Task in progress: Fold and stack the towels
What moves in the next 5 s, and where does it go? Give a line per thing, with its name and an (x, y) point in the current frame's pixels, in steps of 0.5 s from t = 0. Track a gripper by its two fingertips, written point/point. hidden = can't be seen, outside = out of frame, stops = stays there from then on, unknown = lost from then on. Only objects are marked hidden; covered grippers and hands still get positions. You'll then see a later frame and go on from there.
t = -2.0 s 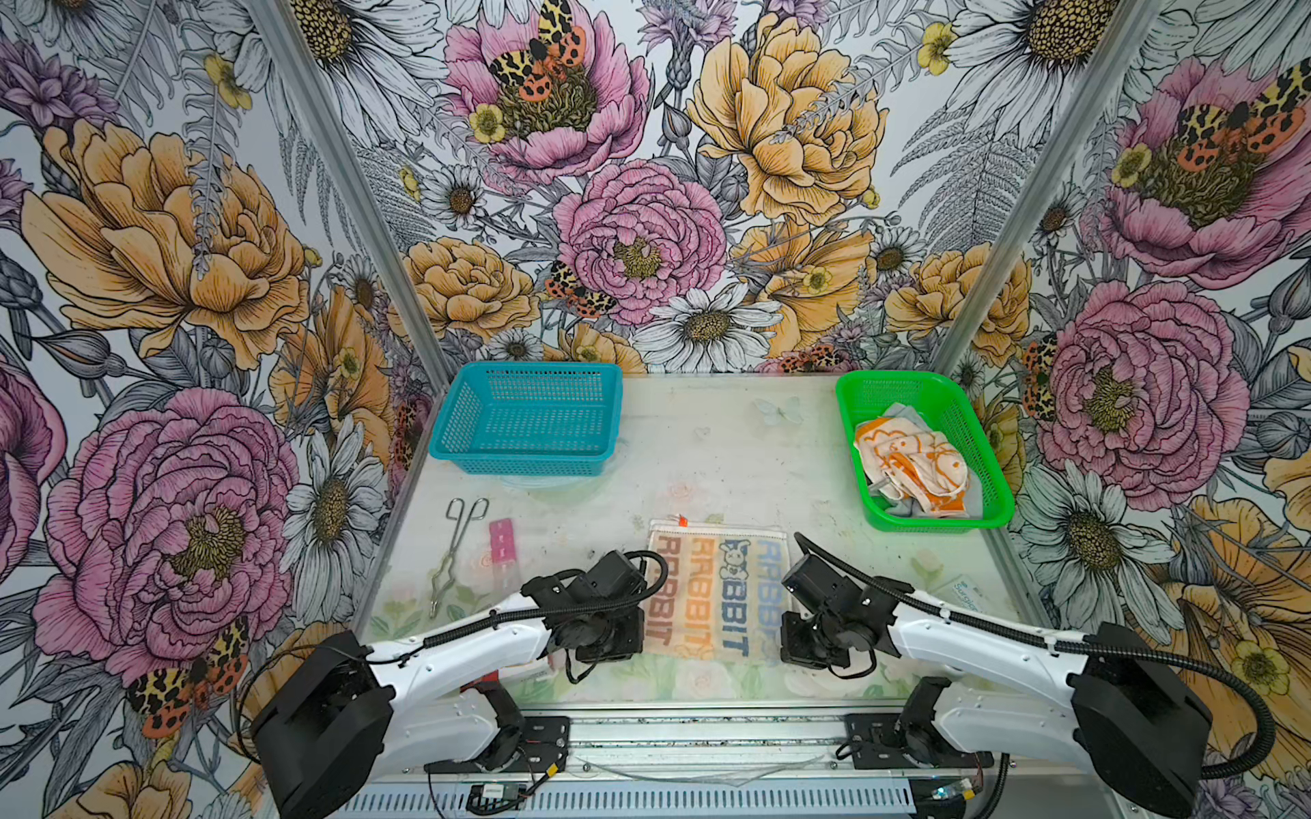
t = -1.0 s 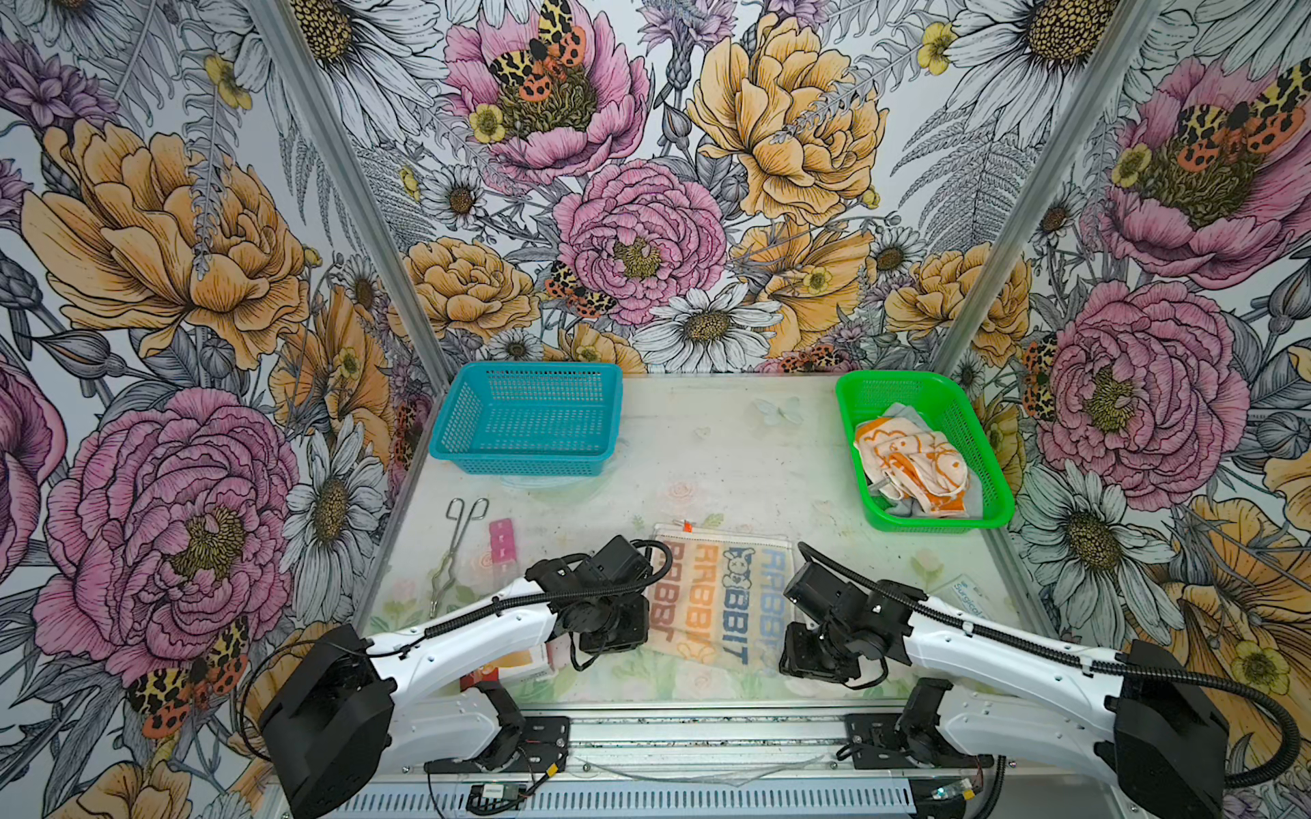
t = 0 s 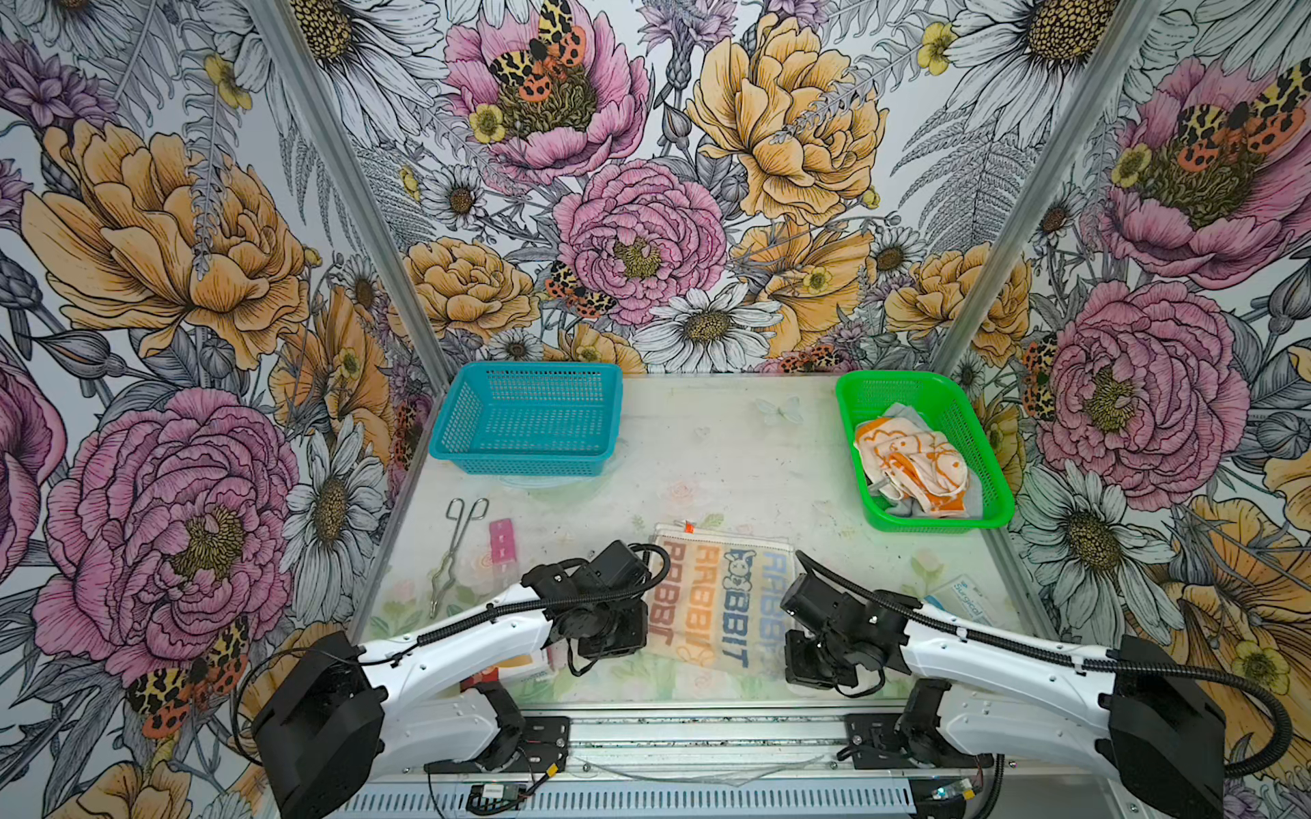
towel with RABBIT lettering: (721, 600) (725, 592) (719, 575) (720, 564) (721, 558) (721, 557) (721, 557) (724, 556) (727, 555) (729, 555) (708, 513)
robot's left gripper: (639, 646)/(640, 645) (655, 614)/(656, 613) (658, 563)/(659, 563) (662, 535)/(663, 535) (663, 526)/(666, 525) (661, 497)/(675, 494) (672, 532)/(686, 530) (653, 534)/(668, 530) (647, 549)/(673, 538) (671, 546)/(682, 541) (677, 500)/(678, 500)
robot's right gripper: (790, 677)/(792, 678) (787, 638)/(788, 638) (796, 589)/(797, 589) (803, 564)/(804, 564) (793, 552)/(794, 552) (779, 518)/(804, 522) (751, 544)/(775, 547) (765, 541)/(789, 545) (764, 541)/(789, 545) (764, 541)/(789, 545) (752, 516)/(798, 521)

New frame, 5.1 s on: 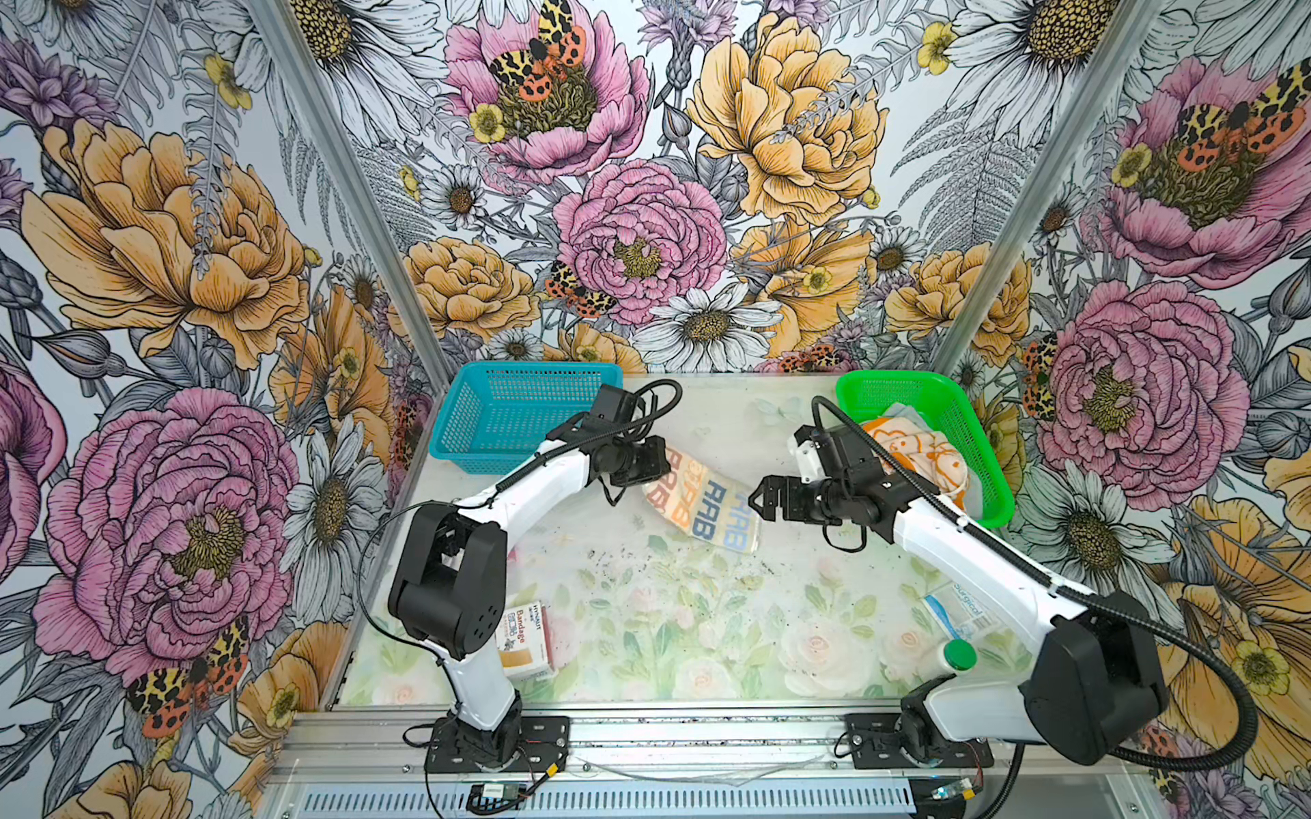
towel with RABBIT lettering: (701, 500) (655, 459) (607, 421) (588, 407) (574, 409) (546, 426) (534, 428) stops
robot's left gripper: (667, 470)/(669, 470) (620, 420)/(621, 420) (571, 387)/(573, 387) (532, 382)/(533, 382) (525, 393)/(526, 394) (507, 398)/(509, 398) (492, 403)/(512, 402) (513, 406)/(541, 403) (547, 355)/(599, 354) (636, 508)/(688, 525) (663, 525)/(709, 540)
robot's right gripper: (750, 502)/(795, 506) (715, 516)/(760, 511) (722, 496)/(769, 492) (719, 498)/(766, 495) (714, 502)/(762, 501) (709, 510)/(756, 508) (709, 509)/(756, 508) (705, 517)/(752, 516) (747, 501)/(794, 503) (863, 455)/(909, 481) (903, 453)/(949, 480)

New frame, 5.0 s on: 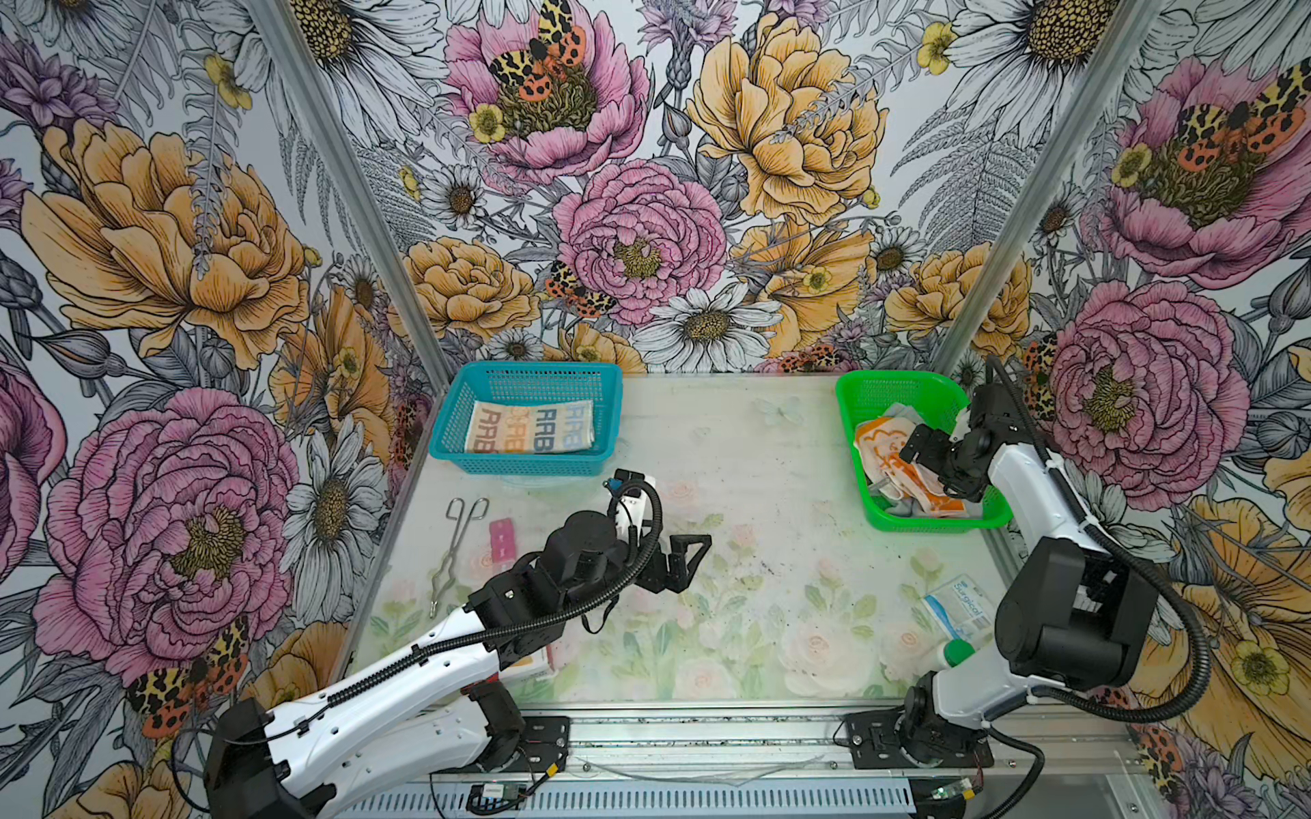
orange and white lion towel: (912, 465) (911, 465) (905, 454) (891, 422) (878, 390) (780, 374) (728, 491) (733, 542) (739, 552) stops
robot's left gripper: (663, 526)/(709, 541) (652, 526)/(696, 536) (649, 526)/(693, 532) (644, 529)/(686, 535) (639, 533)/(681, 539) (622, 533)/(663, 539) (615, 562)/(662, 561) (620, 570)/(662, 568) (664, 467)/(695, 468) (666, 462)/(689, 463) (675, 453)/(695, 454)
robot's right gripper: (903, 453)/(949, 480) (894, 459)/(925, 475) (900, 467)/(902, 468) (900, 469)/(915, 474) (908, 407)/(910, 408) (775, 328)/(776, 328) (777, 572)/(778, 572) (797, 621)/(798, 622) (784, 508)/(822, 515) (783, 476)/(811, 480) (786, 467)/(808, 471)

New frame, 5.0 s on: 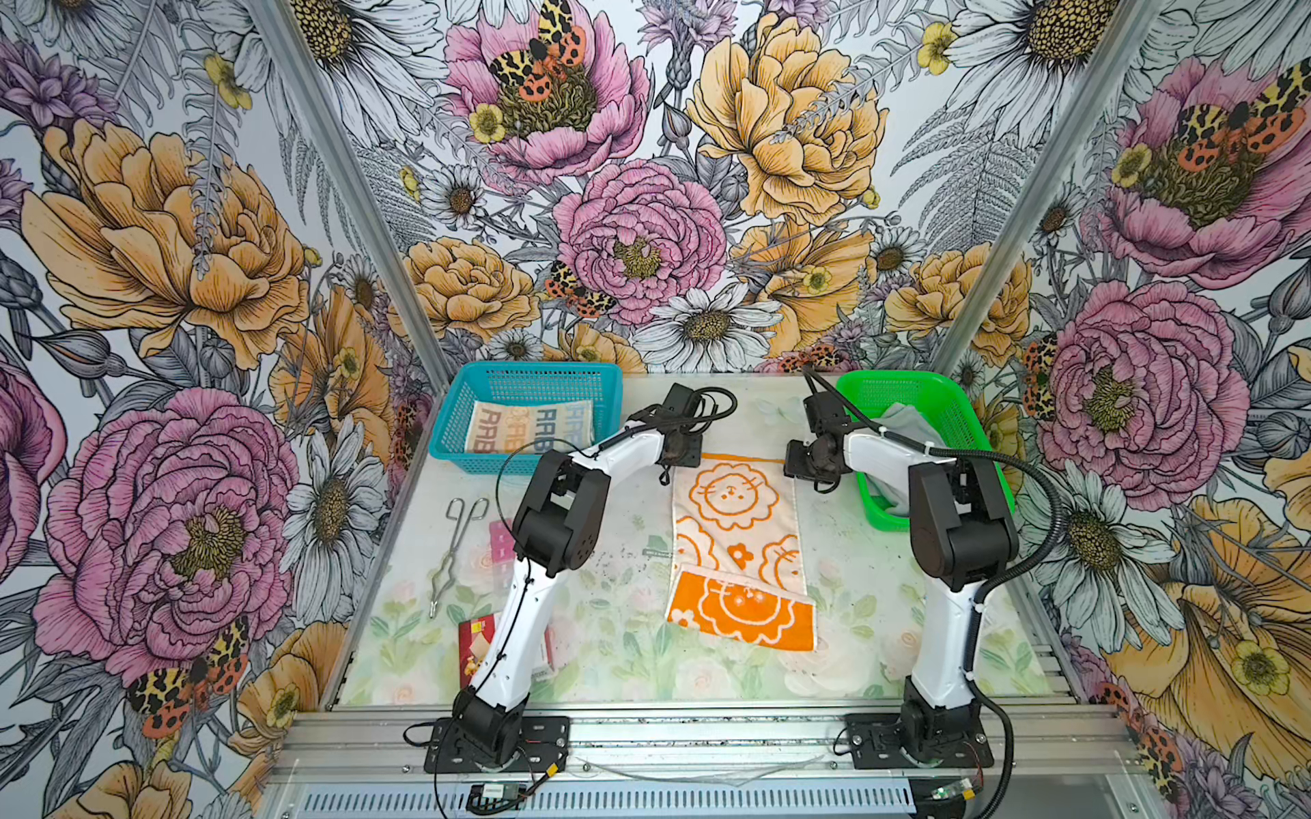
orange and white lion towel: (740, 553) (740, 553) (738, 540) (732, 477) (737, 459) (752, 545) (743, 556) (731, 537) stops
robot's left gripper: (675, 453)/(695, 454) (683, 454)/(684, 454) (682, 454)/(683, 454) (660, 385)/(661, 385) (646, 438)/(647, 438) (649, 494)/(650, 496) (631, 433)/(633, 433) (657, 415)/(658, 416) (667, 411)/(668, 411) (666, 406)/(667, 406) (661, 351)/(679, 354)
robot's right gripper: (786, 467)/(808, 471) (780, 462)/(799, 466) (784, 462)/(784, 462) (796, 381)/(797, 381) (854, 405)/(855, 405) (883, 439)/(884, 439) (818, 431)/(819, 431) (788, 413)/(789, 413) (773, 421)/(774, 421) (779, 411)/(780, 411) (771, 383)/(803, 388)

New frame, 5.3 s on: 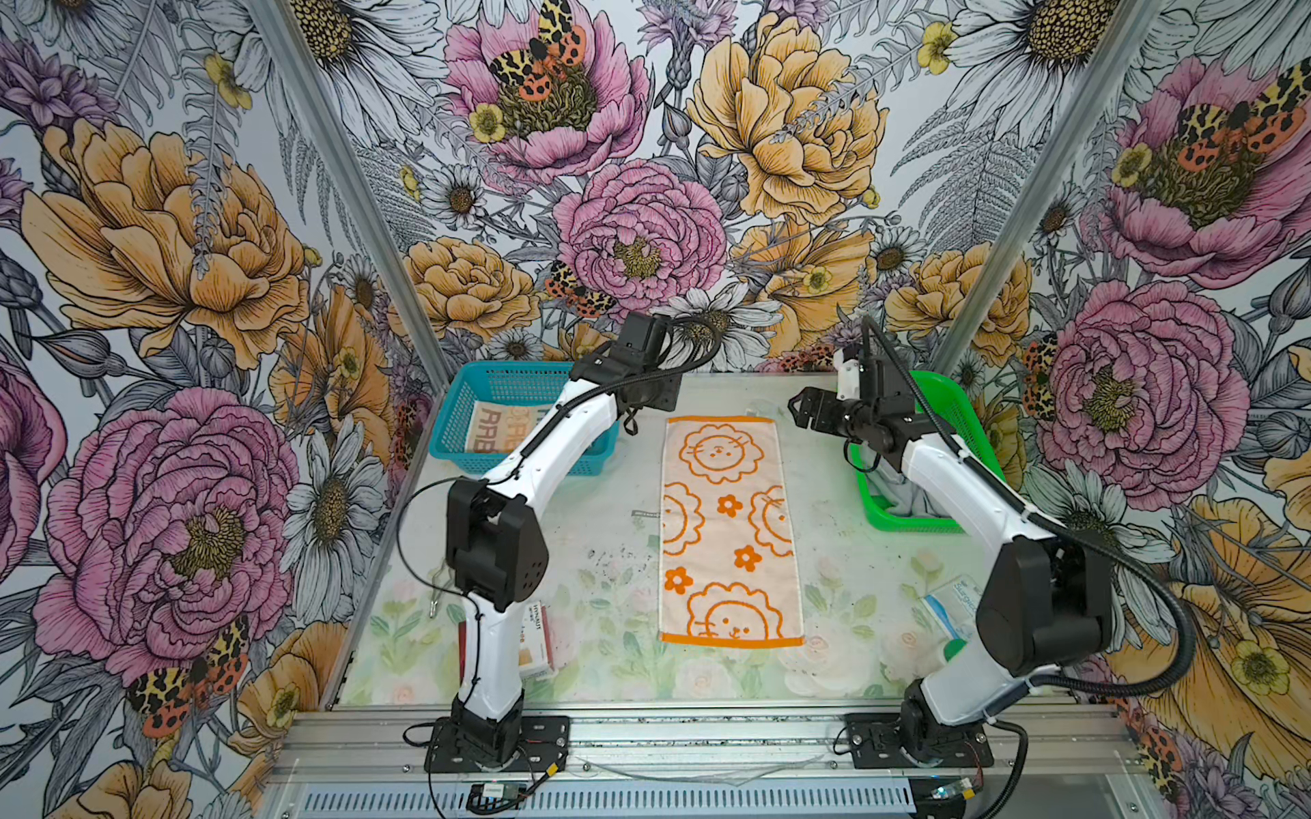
robot's left gripper: (649, 384)/(676, 390) (629, 580)/(652, 581) (640, 629)/(659, 626) (652, 631)/(670, 627) (657, 641)/(675, 639) (663, 640)/(674, 638) (661, 644)/(662, 644) (651, 647)/(666, 643) (659, 643)/(660, 643) (648, 658)/(649, 658) (661, 599)/(662, 599)
robot's right gripper: (791, 404)/(829, 412) (809, 560)/(841, 571) (805, 624)/(833, 635) (795, 633)/(818, 641) (796, 640)/(803, 642) (800, 641)/(801, 641) (798, 641)/(800, 642) (799, 644)/(800, 644) (798, 644)/(799, 644) (801, 664)/(802, 664) (790, 604)/(792, 604)

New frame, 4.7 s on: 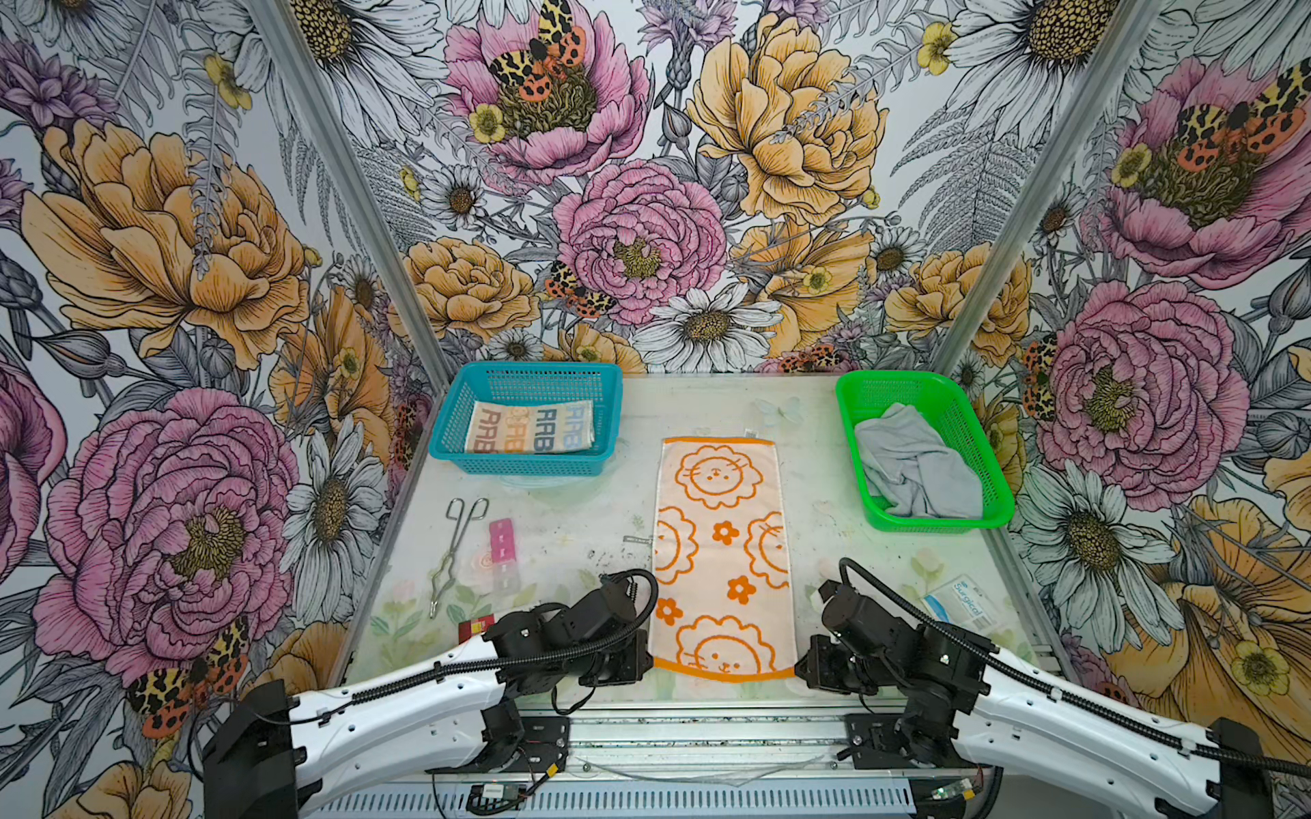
orange and white lion towel: (721, 561) (723, 516) (721, 498) (720, 496) (719, 491) (719, 491) (719, 491) (719, 491) (719, 492) (716, 500) (703, 528)
robot's left gripper: (649, 663)/(650, 663) (656, 543)/(657, 542) (664, 478)/(665, 477) (664, 468)/(665, 468) (666, 441)/(667, 441) (666, 448)/(667, 447) (661, 425)/(674, 423) (670, 490)/(678, 490) (667, 529)/(675, 528) (663, 546)/(673, 545) (651, 605)/(663, 604)
robot's right gripper: (798, 669)/(799, 669) (800, 540)/(801, 541) (783, 484)/(784, 484) (779, 470)/(780, 470) (781, 450)/(782, 451) (777, 442)/(778, 442) (766, 441)/(782, 447) (749, 490)/(763, 493) (754, 533)/(767, 536) (773, 559)/(782, 562) (787, 565)/(801, 570)

